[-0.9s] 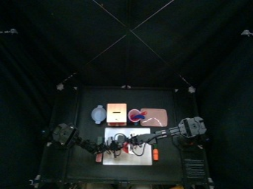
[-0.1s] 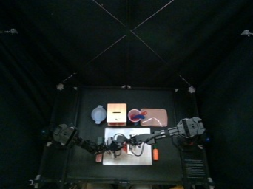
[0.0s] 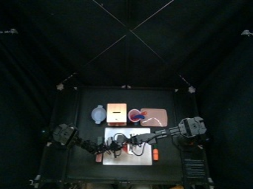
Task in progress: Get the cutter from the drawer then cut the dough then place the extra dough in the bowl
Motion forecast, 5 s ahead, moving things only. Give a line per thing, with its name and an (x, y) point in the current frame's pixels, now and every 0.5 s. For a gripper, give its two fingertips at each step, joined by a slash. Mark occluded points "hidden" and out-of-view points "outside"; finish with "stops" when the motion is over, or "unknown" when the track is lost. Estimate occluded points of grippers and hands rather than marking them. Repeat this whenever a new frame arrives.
red dough ring: (127, 148) (127, 147) (126, 146) (126, 145) (125, 144) (125, 144) (125, 144) (125, 144) (120, 126) (101, 112) (100, 114)
small red dough cutter: (126, 146) (132, 142) (140, 139) stops
robot's left gripper: (123, 141)/(124, 147) (123, 141)/(124, 147) (122, 138)/(123, 144) (122, 137)/(123, 144) (122, 135)/(124, 144) (123, 133)/(124, 141) (123, 136)/(124, 143) (124, 137)/(124, 142) (118, 124)/(119, 129) (101, 107)/(103, 112) (97, 110)/(100, 116)
robot's right gripper: (127, 147)/(127, 145) (131, 143)/(132, 141) (140, 140)/(141, 137) (139, 142)/(140, 135) stops

